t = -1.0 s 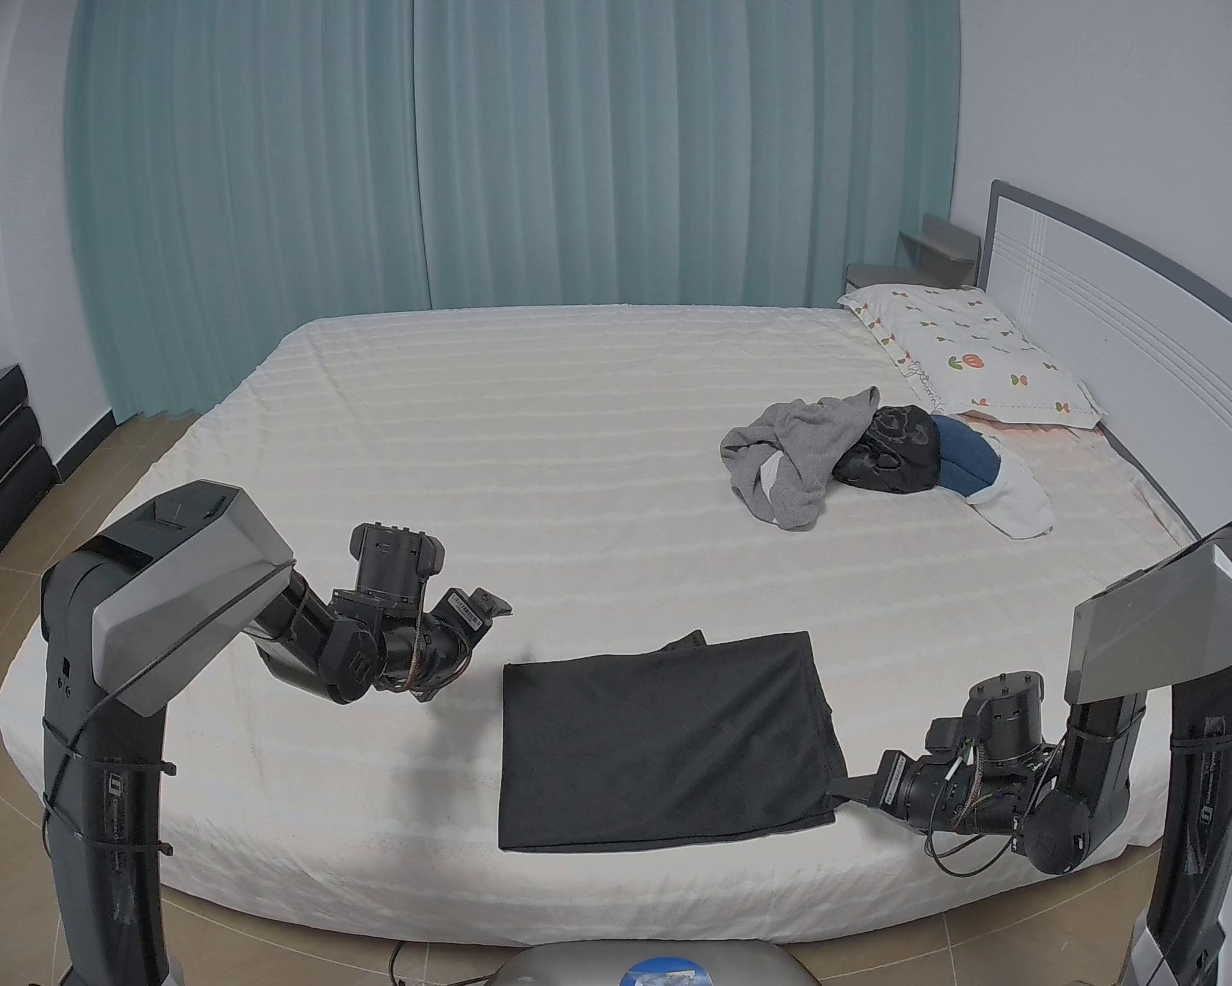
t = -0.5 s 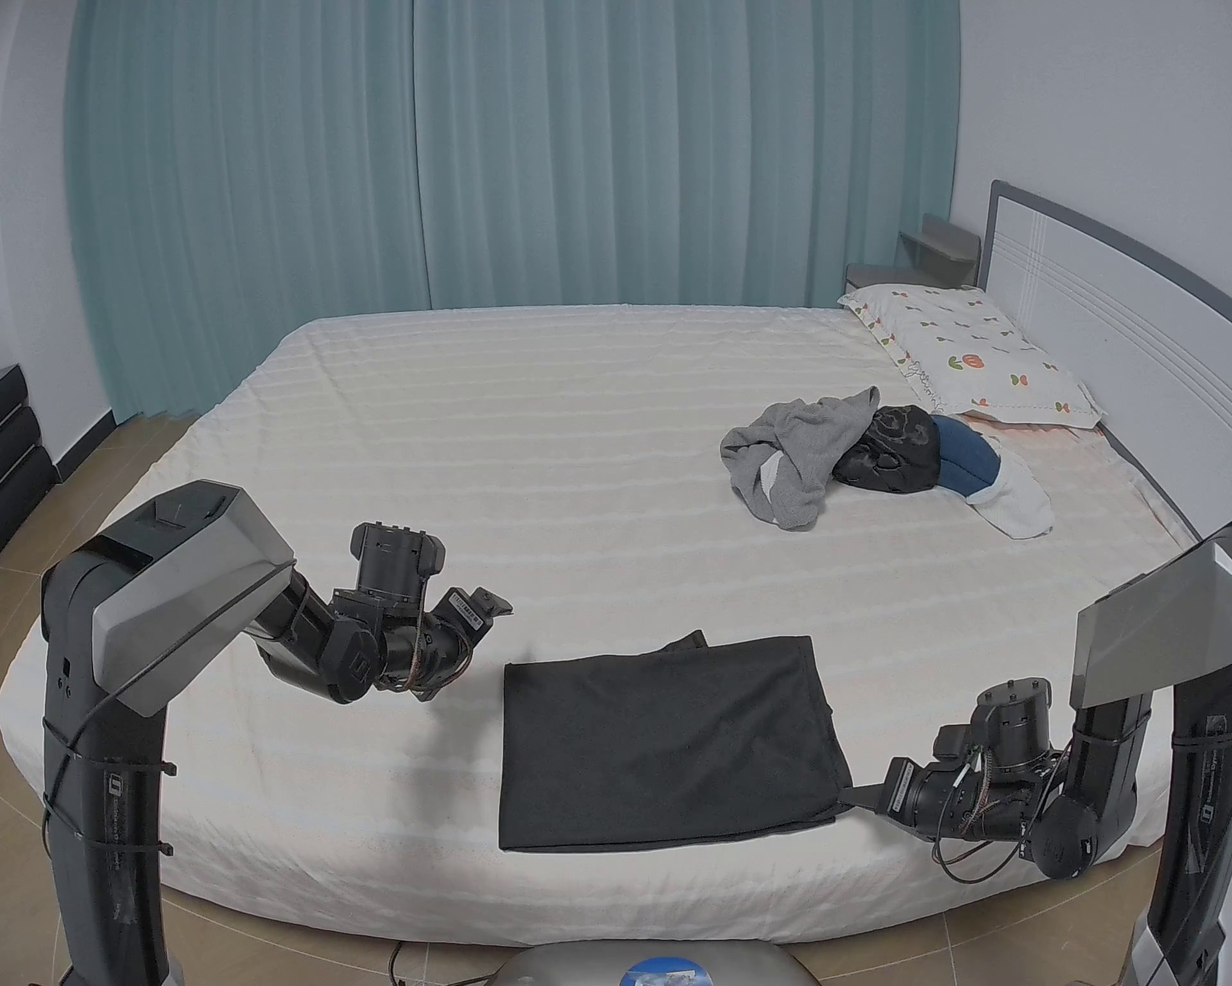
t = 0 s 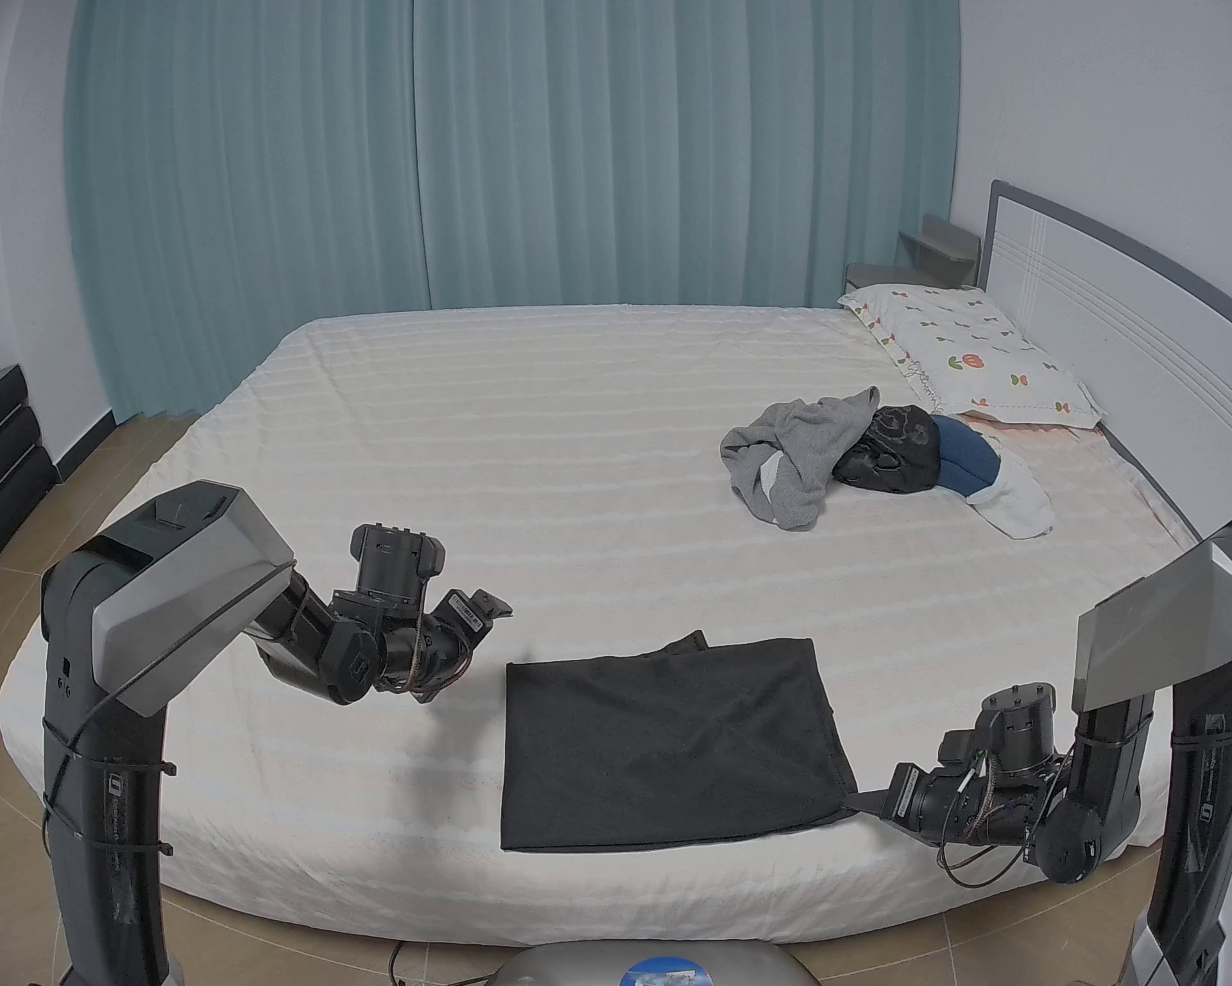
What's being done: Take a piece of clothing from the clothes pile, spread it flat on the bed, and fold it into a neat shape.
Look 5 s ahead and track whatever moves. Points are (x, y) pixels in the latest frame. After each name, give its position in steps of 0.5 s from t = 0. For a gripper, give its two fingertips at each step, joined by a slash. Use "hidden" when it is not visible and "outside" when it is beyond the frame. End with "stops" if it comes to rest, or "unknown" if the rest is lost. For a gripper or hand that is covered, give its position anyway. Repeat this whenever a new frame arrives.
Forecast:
robot's left gripper: (454, 675)/(507, 613) (452, 688)/(508, 629) (479, 728)/(548, 690) (497, 743)/(570, 710) (532, 726)/(537, 724) (524, 723)/(529, 721) (524, 726)/(529, 724) stops
robot's right gripper: (849, 792)/(852, 793) (828, 775)/(872, 801) (840, 749)/(886, 783) (842, 748)/(888, 782) (845, 740)/(889, 777) (859, 720)/(896, 766) (864, 706)/(896, 757) stops

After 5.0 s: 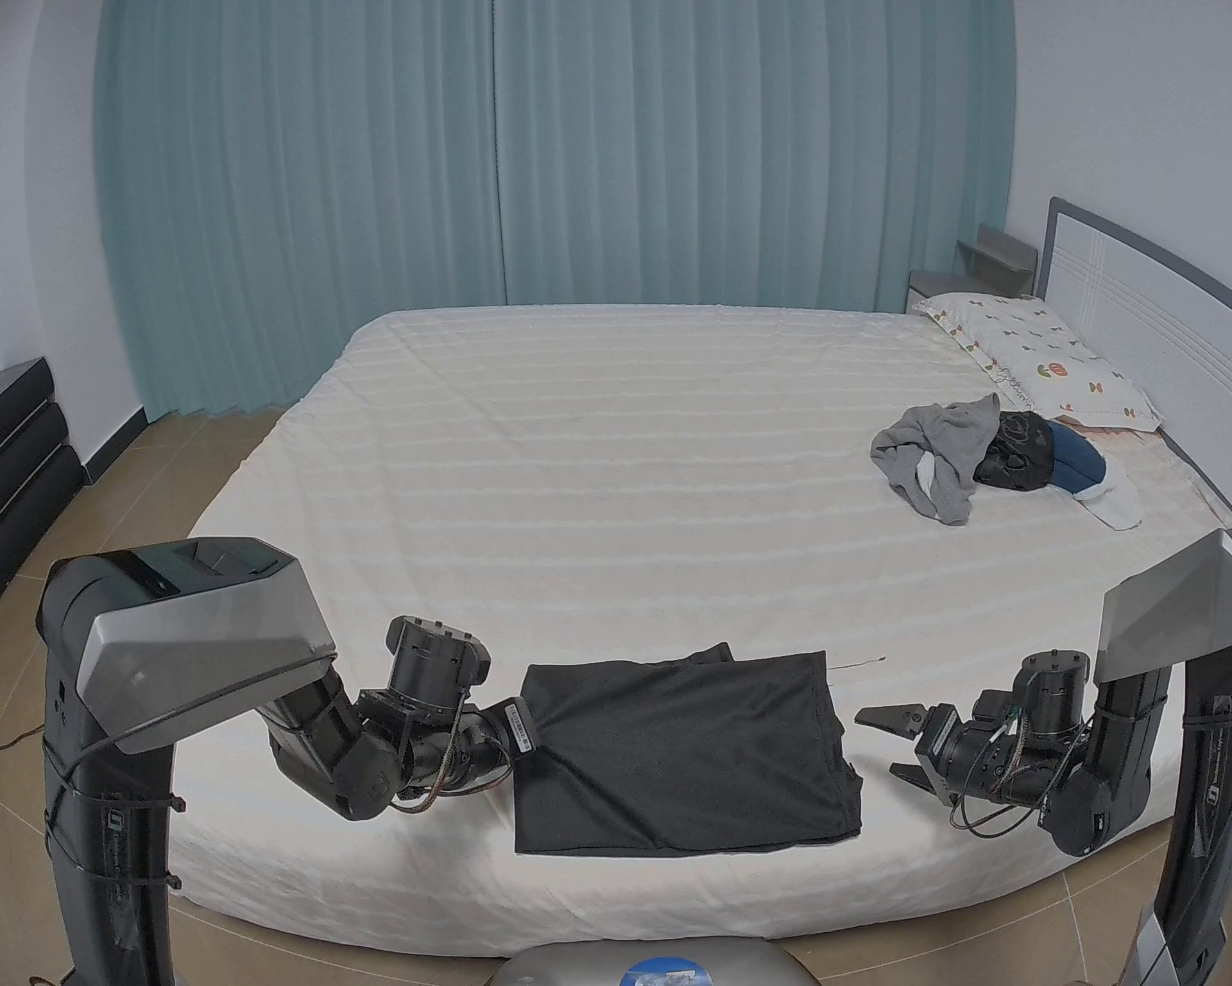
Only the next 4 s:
robot's left gripper: (521, 736)/(526, 733) (526, 743)/(531, 741) (536, 752)/(541, 749) (504, 764)/(582, 729) (470, 720)/(547, 675) (335, 652)/(418, 597) (149, 626)/(235, 584) (14, 679)/(80, 657) outside/(21, 775)
robot's right gripper: (862, 707)/(894, 758) (861, 707)/(894, 758) (862, 707)/(894, 758) (861, 708)/(894, 759) (849, 706)/(888, 754) (926, 661)/(976, 700) (1038, 650)/(1097, 665) (1120, 786)/(1181, 770) (1177, 812)/outside

